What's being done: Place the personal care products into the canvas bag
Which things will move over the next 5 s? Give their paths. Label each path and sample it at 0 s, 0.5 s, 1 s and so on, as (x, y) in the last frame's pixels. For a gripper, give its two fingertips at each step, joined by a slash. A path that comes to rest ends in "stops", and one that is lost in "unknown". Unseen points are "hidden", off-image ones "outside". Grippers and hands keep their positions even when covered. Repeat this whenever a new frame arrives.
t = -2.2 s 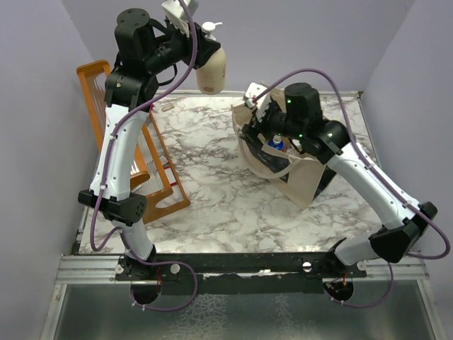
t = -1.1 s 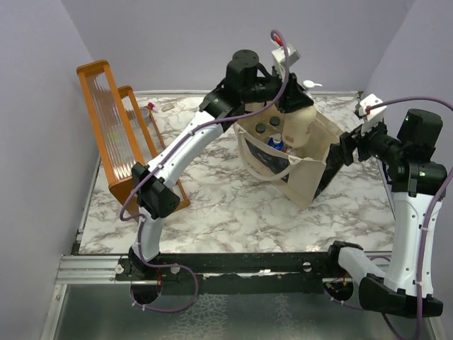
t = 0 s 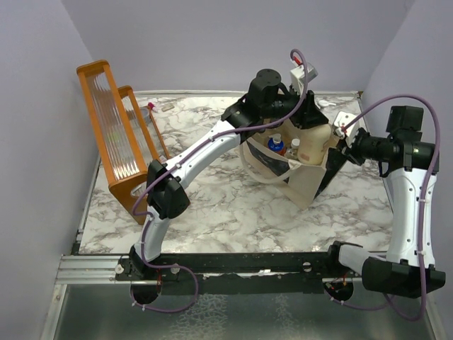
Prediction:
cream pump bottle: (314, 142) (314, 146) (316, 148) (317, 150) (318, 151) (320, 152) (323, 151) (326, 151) stops
robot's left gripper: (324, 114)/(328, 119) (324, 121)/(329, 125) (328, 124)/(333, 128) (328, 127)/(334, 130) (326, 134)/(333, 135) (330, 133)/(336, 134) (338, 128)/(344, 130) (345, 125)/(350, 128) stops
robot's right gripper: (334, 150)/(336, 146) (337, 147)/(338, 145) (341, 147)/(342, 146) (343, 148)/(344, 147) (343, 150)/(344, 149) (343, 152)/(344, 151) (344, 152)/(345, 151) (342, 155)/(346, 150) (334, 155)/(355, 136) (329, 151)/(354, 137) (333, 147)/(359, 136)

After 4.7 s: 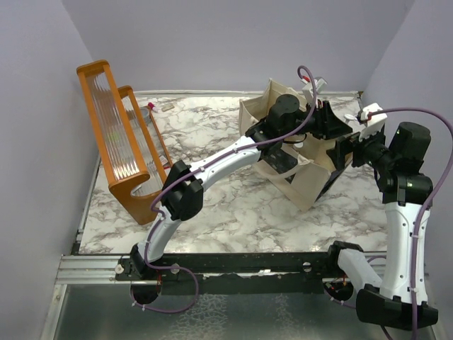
cream pump bottle: (326, 152) (327, 155) (326, 159) (325, 159) (324, 159) (324, 158) (324, 157) (323, 157) (324, 154) (324, 161) (322, 168)
robot's left gripper: (346, 127)/(351, 128) (342, 132)/(348, 133) (341, 138)/(345, 139) (342, 137)/(347, 138) (343, 137)/(347, 137) (342, 136)/(347, 136) (341, 133)/(346, 133) (336, 136)/(340, 136) (342, 132)/(342, 132) (334, 143)/(334, 143) (325, 147)/(325, 150)
robot's right gripper: (329, 149)/(356, 137) (337, 146)/(363, 135) (336, 147)/(363, 135) (326, 153)/(353, 140) (324, 152)/(350, 140) (323, 150)/(350, 139) (328, 150)/(355, 139) (328, 156)/(354, 143) (336, 153)/(362, 140) (342, 149)/(367, 138) (333, 138)/(355, 127)

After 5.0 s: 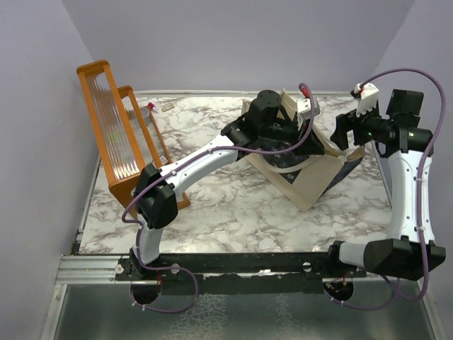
cream pump bottle: (322, 169) hidden hidden hidden hidden (316, 179) (315, 179) (314, 179) (314, 178) (314, 178) hidden
robot's left gripper: (324, 148)/(325, 151) (327, 147)/(325, 163) (334, 158)/(330, 177) (341, 153)/(335, 175) (338, 165)/(332, 182) (331, 190)/(331, 191) (329, 196)/(328, 197) (325, 199)/(324, 201) (324, 199)/(324, 201) (324, 197)/(324, 198) (325, 193)/(325, 195)
robot's right gripper: (332, 137)/(353, 127) (316, 138)/(326, 132) (321, 132)/(322, 131) (325, 128)/(326, 127) (327, 126)/(328, 126) (329, 126)/(330, 125) (331, 124)/(332, 124) (340, 123)/(341, 122) (343, 122)/(344, 122) (334, 130)/(351, 117) (332, 162)/(350, 146)

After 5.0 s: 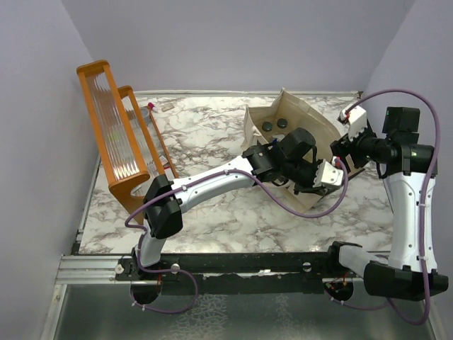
robot's left gripper: (325, 193)/(325, 195) (325, 193)/(325, 195) (324, 194)/(324, 196) (322, 198)/(321, 199) (320, 199)/(319, 200) (317, 200)/(316, 201) (316, 199)/(315, 200) (319, 192)/(319, 194) (323, 188)/(323, 189) (325, 185)/(324, 186) (325, 184)/(325, 186)
robot's right gripper: (332, 161)/(350, 146) (340, 159)/(351, 151) (333, 145)/(349, 131) (315, 154)/(325, 141) (308, 168)/(314, 156) (313, 166)/(315, 162) (327, 171)/(330, 167) (326, 169)/(332, 161) (333, 165)/(339, 159) (331, 170)/(334, 167) (328, 171)/(331, 167)

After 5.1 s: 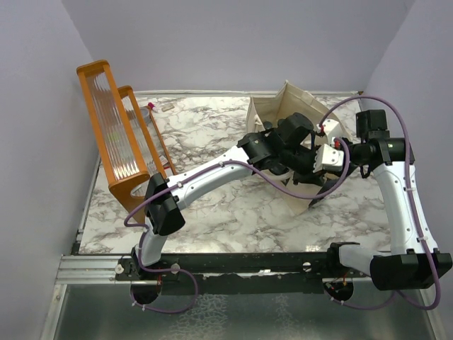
robot's left gripper: (325, 183)/(325, 185) (326, 181)/(326, 182) (326, 180)/(326, 181) (326, 179)/(326, 180) (322, 182)/(321, 185) (329, 167)/(326, 187) (293, 121)/(298, 145) (195, 64)/(224, 80) (159, 63)/(192, 75) (142, 77)/(175, 87) (140, 79)/(173, 89)
robot's right gripper: (328, 170)/(331, 167) (329, 164)/(332, 161) (327, 159)/(332, 154) (324, 151)/(331, 144) (322, 138)/(331, 130) (323, 124)/(333, 116) (338, 105)/(352, 98) (332, 99)/(357, 88) (334, 101)/(369, 87) (340, 108)/(377, 96) (340, 109)/(377, 96)

